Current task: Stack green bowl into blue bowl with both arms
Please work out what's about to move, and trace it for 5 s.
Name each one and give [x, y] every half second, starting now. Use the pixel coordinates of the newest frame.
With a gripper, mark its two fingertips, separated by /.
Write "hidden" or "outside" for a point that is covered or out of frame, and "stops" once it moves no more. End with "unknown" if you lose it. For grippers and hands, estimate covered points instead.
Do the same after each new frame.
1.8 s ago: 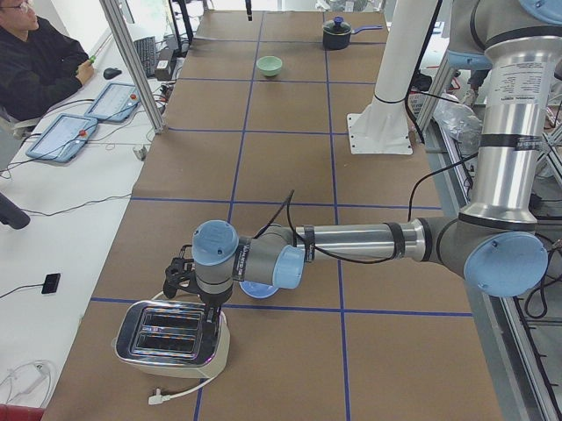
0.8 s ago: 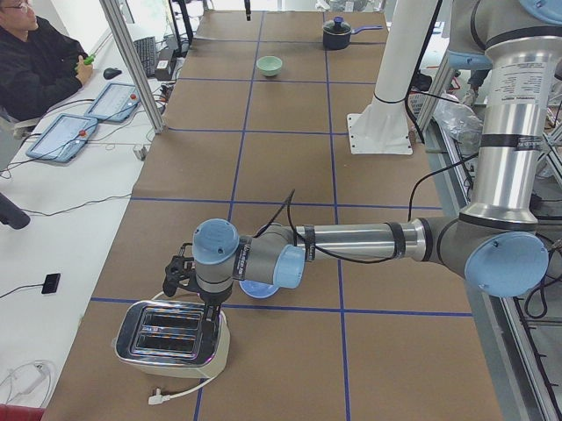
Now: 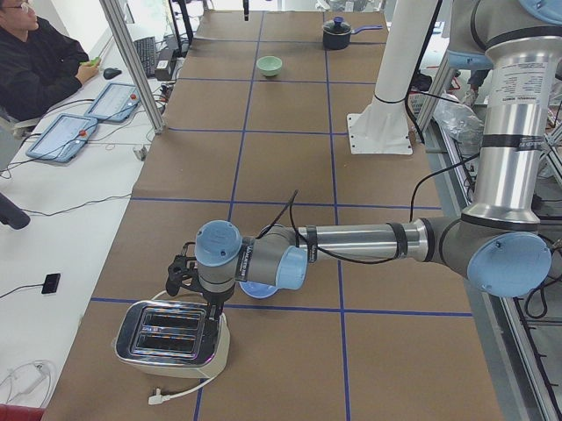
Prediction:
robot's left gripper: [214, 323]/[221, 290] [213, 315]/[219, 281] [222, 305]/[227, 273] [236, 306]/[241, 276] [244, 311]/[249, 282] [248, 310]/[254, 282] [251, 310]/[257, 283] [252, 308]/[258, 283] [253, 307]/[258, 286] [254, 303]/[257, 290] [255, 297]/[256, 293]
robot's right gripper: [246, 20]/[245, 12] [247, 26]/[246, 19] [250, 40]/[251, 33] [254, 43]/[255, 37] [260, 50]/[261, 44] [263, 53]/[264, 47] [265, 57]/[265, 50] [265, 58]/[265, 52] [266, 60]/[266, 55] [267, 61]/[267, 58] [267, 60]/[267, 60]

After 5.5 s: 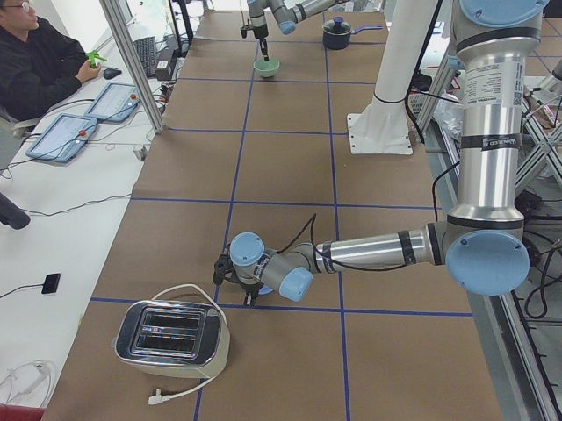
green bowl: [266, 68] [265, 68] [263, 69] [258, 69] [254, 70] [253, 75] stops
blue bowl: [260, 279] hidden hidden hidden [262, 159] [273, 133] hidden hidden hidden hidden [281, 124]
robot's left gripper: [255, 295]/[256, 294] [255, 291]/[255, 290] [254, 258]/[254, 257] [252, 231]/[252, 229] [257, 178]/[257, 177] [271, 146]/[272, 145] [277, 133]/[277, 132] [274, 132]/[274, 131] [273, 136]/[273, 135] [276, 135]/[276, 135] [278, 136]/[278, 135]
robot's right gripper: [267, 61]/[267, 60] [266, 61]/[266, 61] [265, 61]/[265, 61] [263, 62]/[263, 62] [255, 65]/[255, 64] [254, 71]/[254, 71] stops

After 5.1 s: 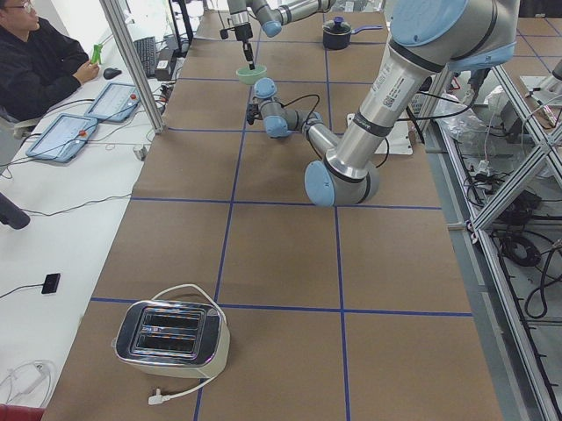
green bowl: [251, 75] [251, 74] [258, 88] [267, 100] [275, 107] [279, 110] [282, 113] stops
robot's left gripper: [278, 136]/[279, 134] [279, 137]/[280, 122] [262, 144]/[264, 124] [247, 185]/[254, 164] [246, 197]/[254, 176] [246, 198]/[254, 177] [246, 198]/[254, 177] [246, 198]/[254, 177] [240, 211]/[250, 190] [227, 231]/[240, 207] [225, 244]/[240, 219]
robot's right gripper: [253, 70]/[253, 69] [253, 69]/[253, 69] [257, 81]/[257, 80] [266, 94]/[266, 93] [277, 101]/[277, 101] [281, 104]/[281, 103] stops

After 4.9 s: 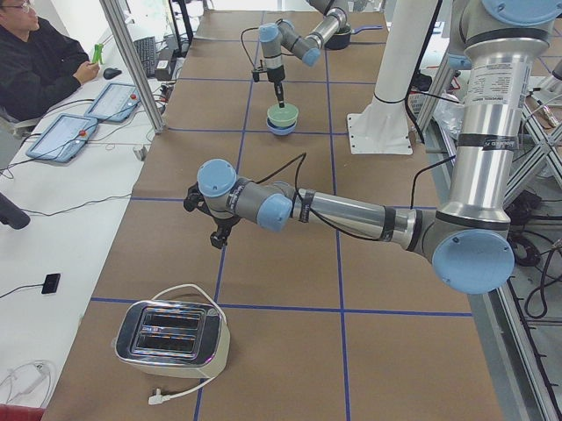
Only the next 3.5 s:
robot's left gripper: [225, 243]/[239, 218] [228, 253]/[243, 228] [229, 255]/[244, 229] [229, 255]/[244, 230] [229, 257]/[243, 232] [224, 270]/[238, 243] [214, 285]/[227, 256] [206, 298]/[219, 266]
robot's right gripper: [282, 107]/[282, 107] [280, 106]/[280, 106] [280, 108]/[279, 108] [280, 108]/[280, 108] [276, 103]/[275, 98] [248, 69]/[249, 64] [235, 36]/[235, 29] [241, 16]/[240, 8]

